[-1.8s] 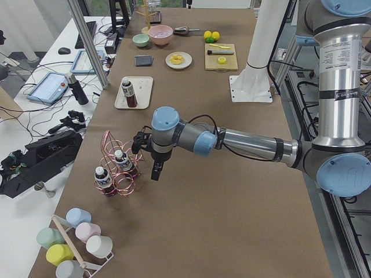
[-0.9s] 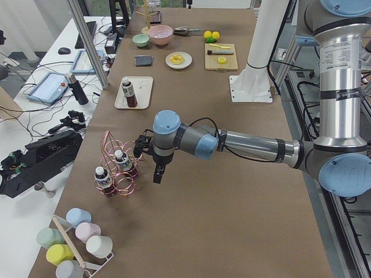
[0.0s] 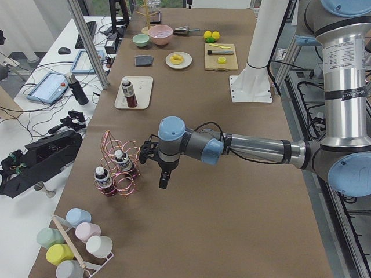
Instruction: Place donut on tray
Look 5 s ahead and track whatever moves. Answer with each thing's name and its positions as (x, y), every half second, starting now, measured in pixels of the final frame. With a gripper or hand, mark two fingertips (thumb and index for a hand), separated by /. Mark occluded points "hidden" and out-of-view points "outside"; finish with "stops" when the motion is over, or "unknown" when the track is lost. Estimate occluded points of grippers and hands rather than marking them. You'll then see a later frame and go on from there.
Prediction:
right gripper: (190, 9)/(190, 8) (190, 9)/(190, 8) (191, 9)/(191, 8) (191, 9)/(191, 8) (191, 9)/(191, 8) (191, 9)/(191, 8) (190, 10)/(190, 9) (189, 12)/(190, 11) (188, 14)/(189, 13) (187, 28)/(188, 26) (186, 41)/(187, 39)

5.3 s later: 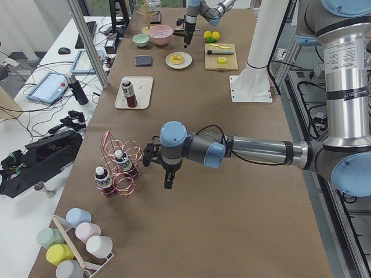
round white plate: (179, 60) (179, 60) (179, 60) (179, 61) (180, 62) (180, 63) (169, 67) (159, 71) (149, 75) (144, 78) (139, 81)
yellow donut: (177, 59) (177, 59) (177, 59) (178, 61) (178, 64) (179, 66) (168, 70) (157, 74) (146, 77) (142, 81) (137, 84)
right gripper: (185, 48)/(187, 46) (185, 52)/(187, 51) (185, 57)/(187, 55) (185, 57)/(186, 55) (185, 56)/(186, 55) (184, 56)/(185, 54) (175, 60)/(176, 59) (166, 64)/(167, 63) (157, 69)/(158, 67) (153, 71)/(154, 70) (148, 74)/(150, 73)

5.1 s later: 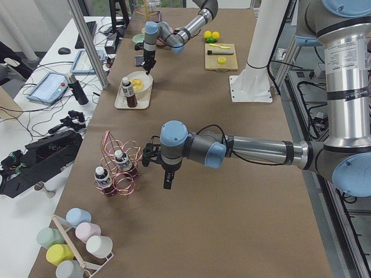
right gripper: (147, 75)/(148, 74) (146, 76)/(147, 75) (145, 77)/(146, 77) (143, 78)/(147, 76) (145, 70)/(152, 68) (152, 57)/(158, 54) (158, 43)/(164, 40) (168, 31)/(172, 29) (179, 21)/(180, 20) (181, 18)/(182, 17) (184, 15)/(184, 14)
person's hand: outside outside (28, 23)/(26, 25) (29, 20)/(27, 23) (32, 23)/(29, 26) (34, 31)/(32, 34) (37, 38)/(35, 42) (38, 41)/(35, 45) stops

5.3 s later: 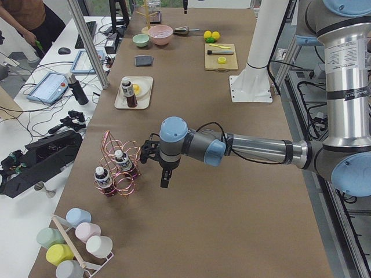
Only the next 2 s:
person's hand: (37, 41)/(35, 46) (36, 39)/(33, 43) (34, 37)/(32, 41) (33, 35)/(31, 39) (32, 34)/(29, 37)

